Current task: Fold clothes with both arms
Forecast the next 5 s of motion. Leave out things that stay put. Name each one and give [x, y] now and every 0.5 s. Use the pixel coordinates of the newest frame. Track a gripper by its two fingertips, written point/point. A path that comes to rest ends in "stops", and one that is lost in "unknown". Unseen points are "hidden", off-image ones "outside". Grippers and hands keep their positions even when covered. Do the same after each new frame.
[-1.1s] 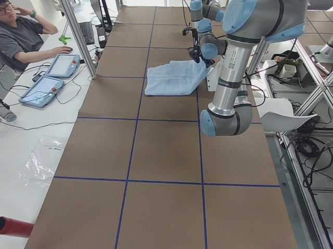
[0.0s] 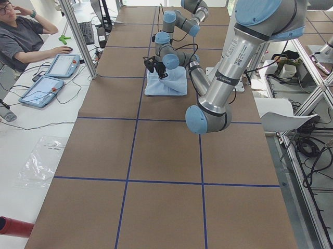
robot's left gripper: [161, 79]/[161, 79] [154, 81]/[154, 80] [151, 83]/[151, 83] [151, 83]/[151, 83] [147, 87]/[144, 82] [147, 93]/[142, 83] [138, 105]/[138, 94] [132, 128]/[135, 116] [125, 148]/[129, 131] [131, 173]/[133, 155] [139, 183]/[141, 164]
robot's right gripper: [166, 63]/[166, 63] [157, 64]/[157, 64] [154, 66]/[154, 66] [152, 67]/[152, 67] [145, 65]/[147, 63] [144, 57]/[147, 52] [146, 36]/[145, 29] [148, 19]/[147, 14] [151, 16]/[150, 11] [154, 14]/[153, 9] [157, 9]/[158, 5]

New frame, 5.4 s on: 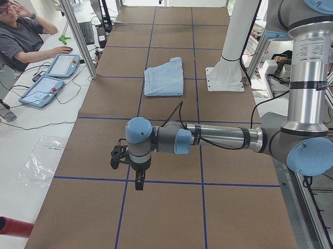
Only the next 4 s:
robot's right gripper: [160, 4]/[162, 1] [167, 4]/[167, 1] stops

